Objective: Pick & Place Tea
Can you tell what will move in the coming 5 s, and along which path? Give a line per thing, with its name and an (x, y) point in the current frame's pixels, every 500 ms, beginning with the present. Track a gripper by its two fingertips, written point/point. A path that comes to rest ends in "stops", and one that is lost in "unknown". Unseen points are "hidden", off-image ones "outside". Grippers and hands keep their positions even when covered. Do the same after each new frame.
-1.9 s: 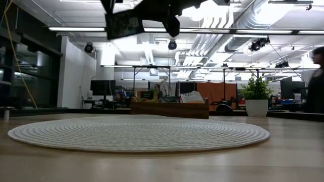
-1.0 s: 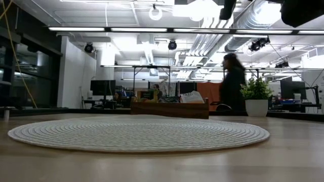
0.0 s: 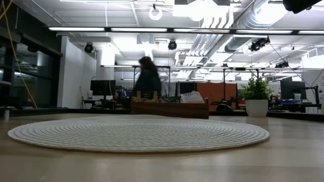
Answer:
dark tea packet: hidden hidden hidden hidden hidden hidden (167, 39) (173, 66) (173, 82) (172, 90) (169, 98)
robot's left gripper: outside outside outside outside outside (160, 5)/(160, 5) (162, 39)/(162, 39) (169, 64)/(169, 64) (167, 82)/(167, 82) (168, 90)/(168, 90) (165, 100)/(165, 100)

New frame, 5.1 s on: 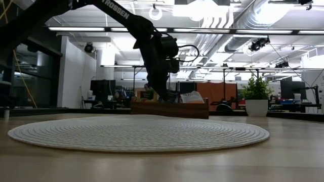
robot's left gripper: (165, 100)/(165, 100) (165, 100)/(166, 100) (168, 84)/(170, 83) (164, 29)/(164, 28) outside (82, 5)/(82, 5) (89, 24)/(89, 24) (86, 31)/(86, 31) (86, 32)/(86, 32) (86, 31)/(86, 31) (87, 36)/(87, 36)
robot's right gripper: outside outside outside outside outside outside outside outside outside outside (240, 15)/(240, 15)

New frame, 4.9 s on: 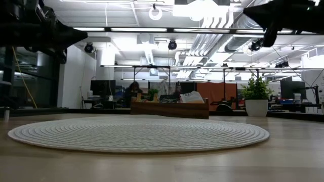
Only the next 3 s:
robot's left gripper: (87, 34)/(87, 34) (86, 34)/(86, 34) (85, 35)/(85, 35) (82, 39)/(82, 39) (81, 45)/(81, 45) stops
robot's right gripper: (244, 8)/(244, 8) (242, 29)/(242, 29) (254, 40)/(254, 40) (263, 55)/(263, 55) stops

